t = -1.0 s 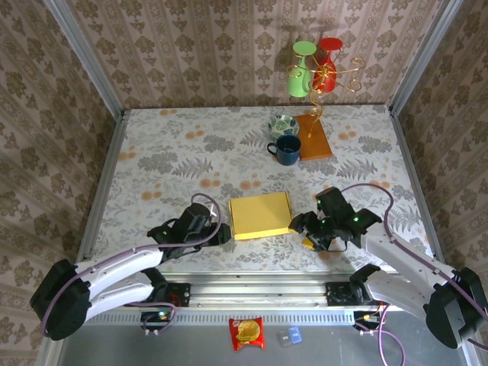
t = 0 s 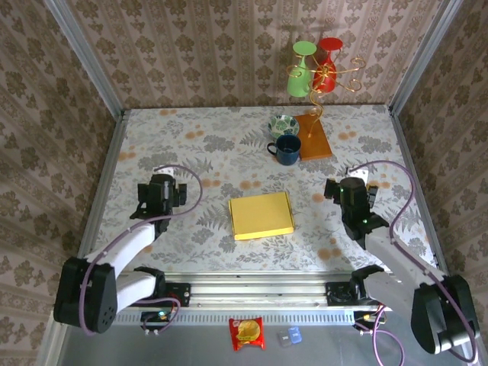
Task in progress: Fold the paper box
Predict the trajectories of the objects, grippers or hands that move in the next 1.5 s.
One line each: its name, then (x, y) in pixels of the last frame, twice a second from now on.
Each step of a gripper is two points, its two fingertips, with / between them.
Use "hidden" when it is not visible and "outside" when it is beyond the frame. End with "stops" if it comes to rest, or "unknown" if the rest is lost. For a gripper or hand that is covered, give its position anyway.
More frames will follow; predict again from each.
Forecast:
robot's left gripper: (149, 185)/(177, 185) (149, 178)/(176, 178) (143, 181)/(169, 179) (142, 175)/(168, 172)
robot's right gripper: (335, 180)/(364, 184) (337, 174)/(364, 179) (337, 167)/(363, 172) (329, 172)/(355, 175)

